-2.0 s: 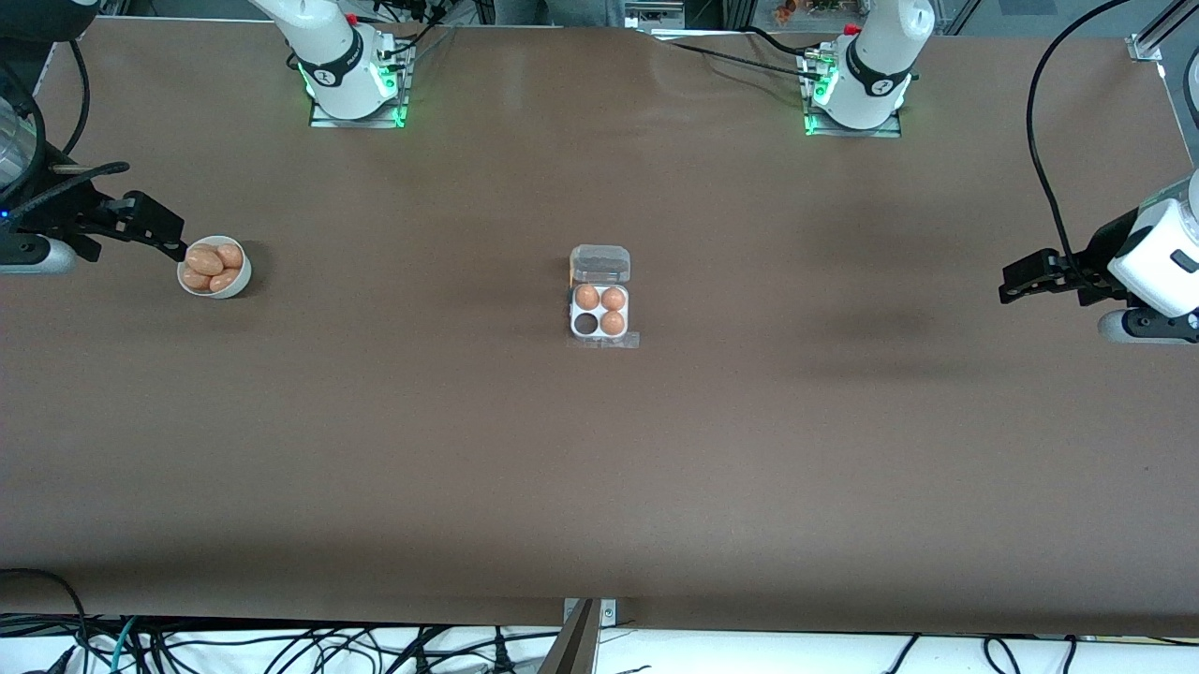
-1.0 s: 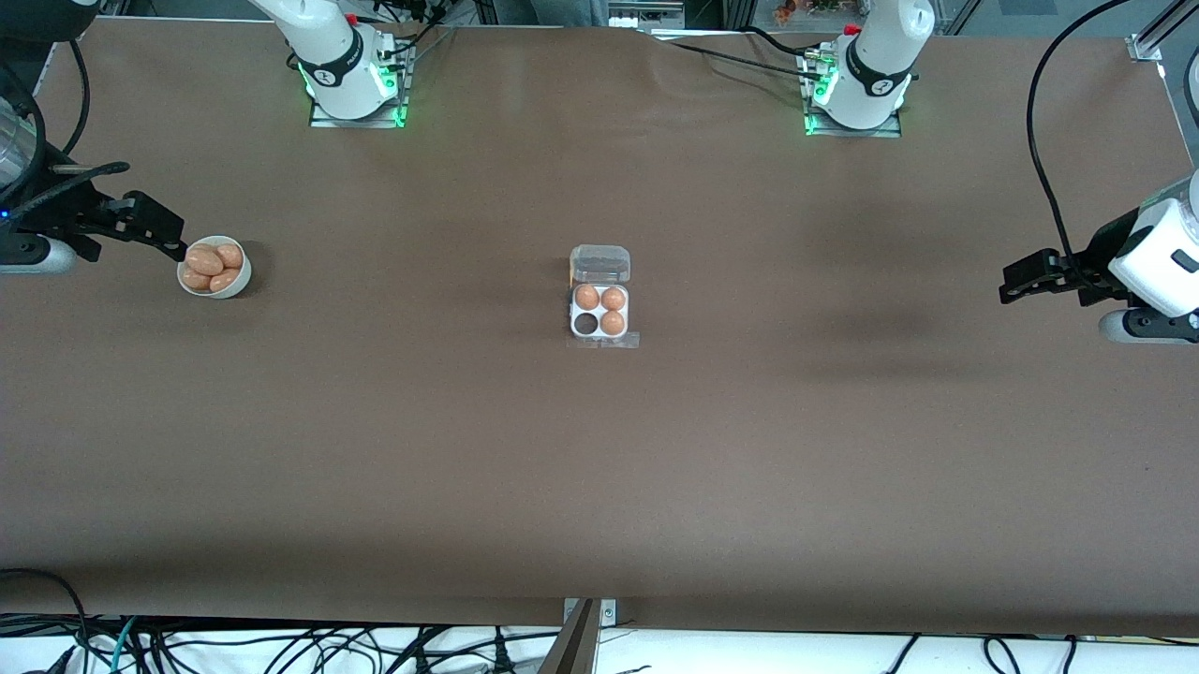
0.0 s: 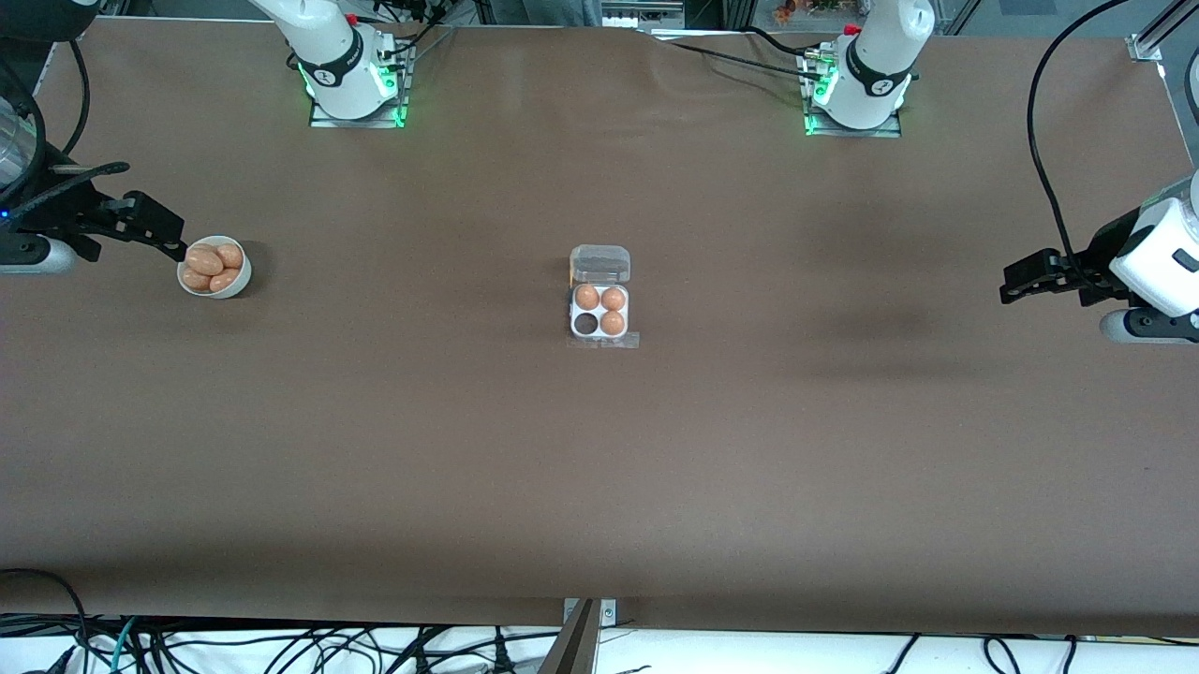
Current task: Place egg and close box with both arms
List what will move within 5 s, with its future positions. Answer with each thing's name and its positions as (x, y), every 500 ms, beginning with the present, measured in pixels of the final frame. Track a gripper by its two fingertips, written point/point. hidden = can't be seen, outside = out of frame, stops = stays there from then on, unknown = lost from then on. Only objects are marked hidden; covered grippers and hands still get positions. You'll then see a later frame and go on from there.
robot's right gripper: (100, 254)/(178, 254) (100, 254)/(178, 254) (107, 257)/(185, 257) (156, 280)/(226, 272) (162, 283)/(218, 264) (168, 278)/(212, 252) (170, 278)/(209, 248) (182, 295)/(210, 256) (187, 289)/(211, 253) (192, 282)/(213, 248) (194, 278)/(215, 246)

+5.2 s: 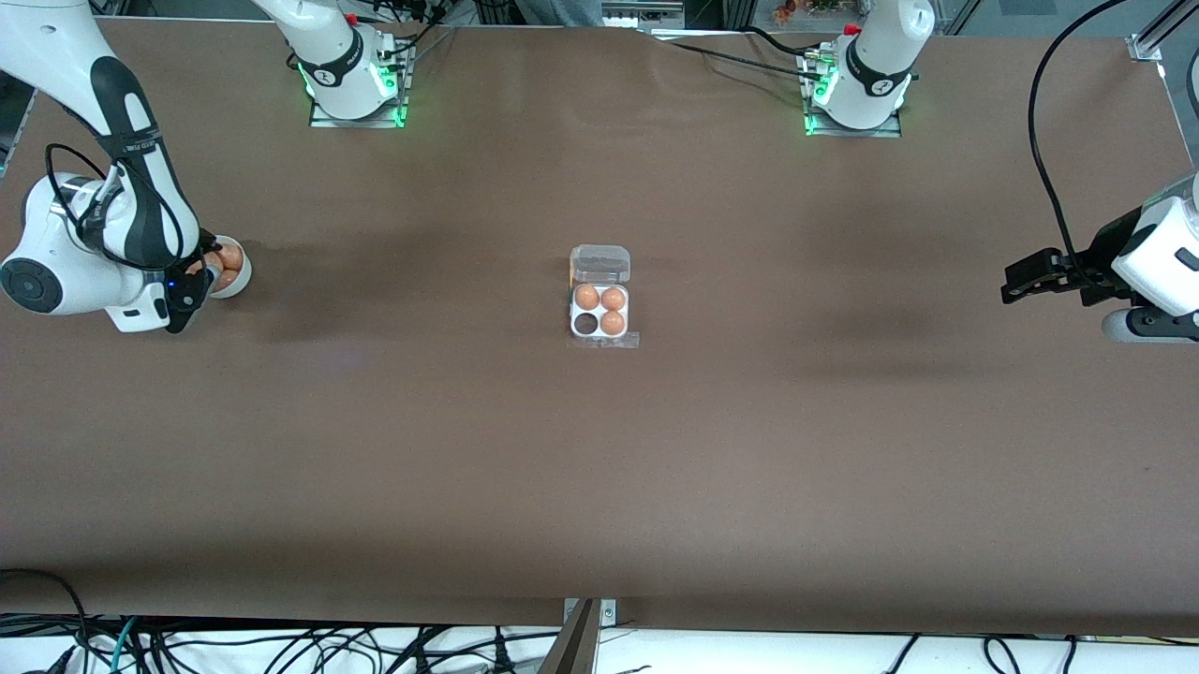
brown egg: (204, 262) (207, 264) (220, 275) (250, 297) (280, 320) (318, 332) (357, 345) (404, 353) (480, 350) (551, 345) (577, 334)
robot's right gripper: (195, 278)/(214, 247) (201, 272)/(213, 251) (196, 275)/(208, 253) (197, 282)/(209, 259) (272, 326)/(282, 302) (314, 337)/(320, 310) (339, 354)/(342, 324) (423, 372)/(426, 340) (512, 372)/(514, 341) (553, 360)/(553, 332) (587, 348)/(586, 320)

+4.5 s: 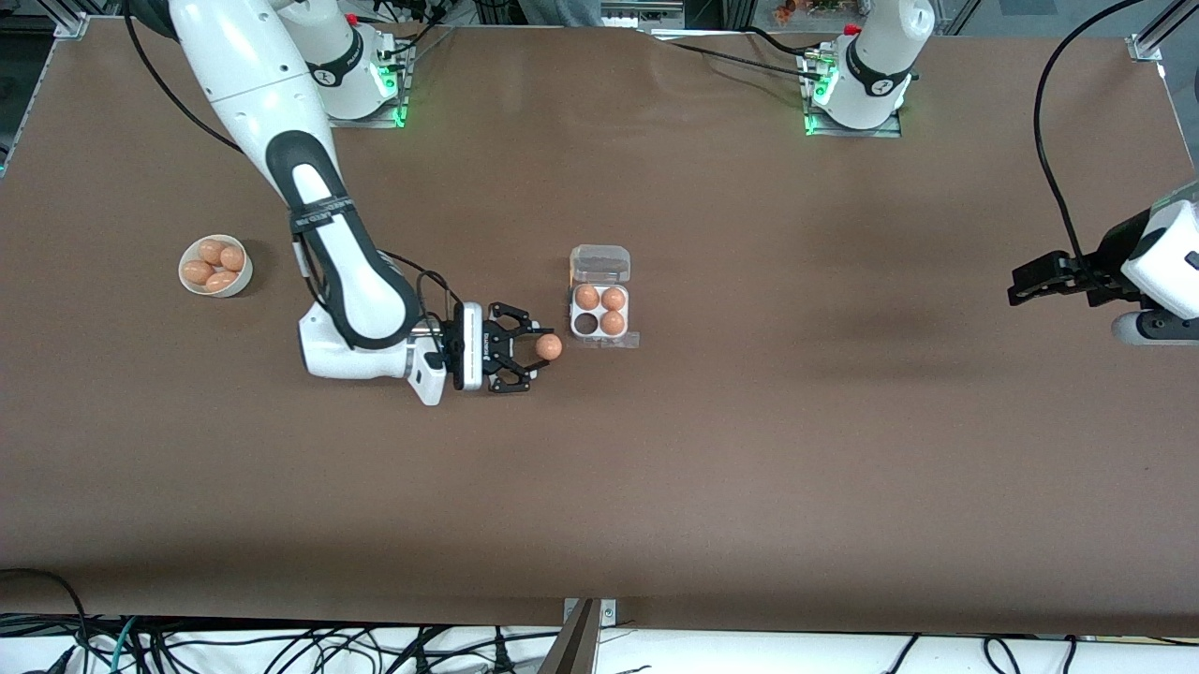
brown egg: (549, 346) (575, 335) (586, 324) stops
robot's left gripper: (1013, 297)/(1086, 297) (1023, 299)/(1097, 299) (1023, 299)/(1097, 299) (1023, 299)/(1097, 299) (1023, 299)/(1097, 299) (992, 304)/(1064, 302) (840, 285)/(899, 285) (725, 253)/(755, 253) (667, 230)/(678, 229) (636, 208)/(643, 207) (620, 196)/(626, 196)
robot's right gripper: (551, 361)/(550, 332) (585, 349)/(585, 321) (588, 340)/(588, 312) (593, 330)/(592, 303) (588, 343)/(586, 296) (523, 393)/(528, 338) (356, 408)/(372, 350) (219, 384)/(254, 330) (117, 305)/(178, 277) (155, 274)/(224, 276) (151, 236)/(222, 236)

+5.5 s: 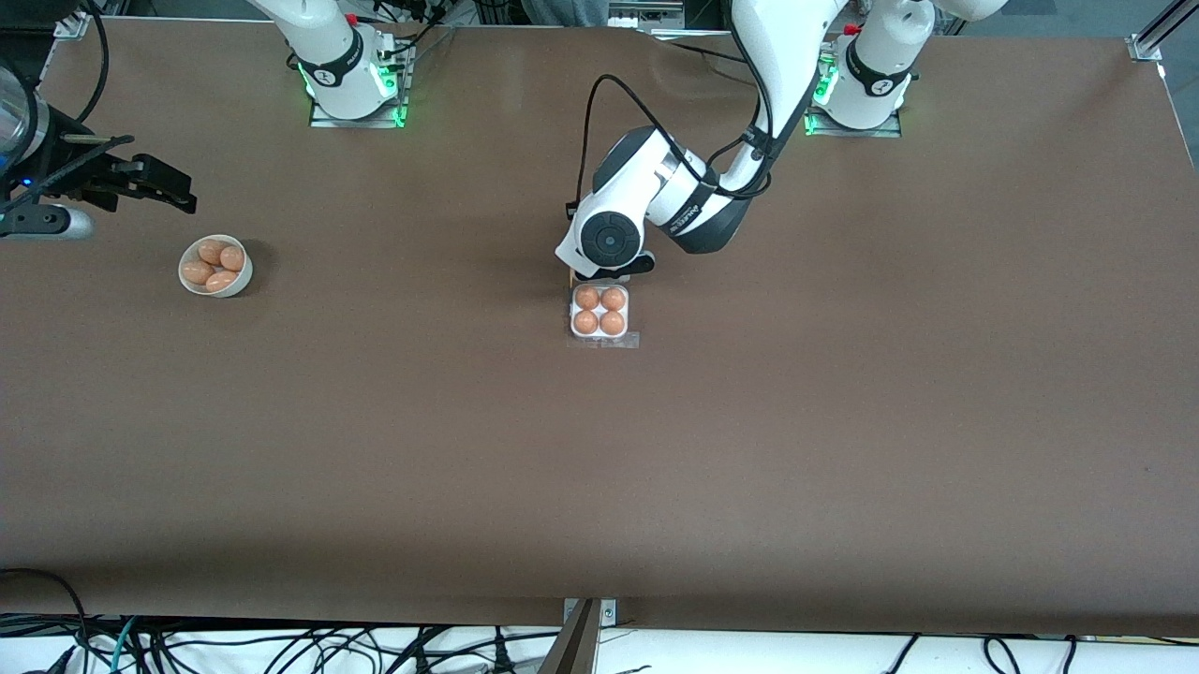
robot's left gripper: (602, 199)/(607, 198) (594, 211)/(597, 211) (583, 223)/(586, 222) (585, 238)/(588, 237) (585, 249)/(588, 249) (587, 267)/(590, 266) (597, 284)/(604, 283) (681, 347)/(730, 331) (842, 369)/(909, 356) (993, 332)/(1076, 334) (1023, 291)/(1103, 294)
robot's right gripper: (117, 205)/(189, 206) (69, 174)/(139, 183) (57, 174)/(126, 184) (39, 168)/(114, 177) (28, 237)/(102, 247) (66, 243)/(140, 248) (83, 236)/(156, 239) (96, 226)/(168, 228) (88, 231)/(161, 234) (90, 239)/(161, 243) (101, 231)/(172, 234)

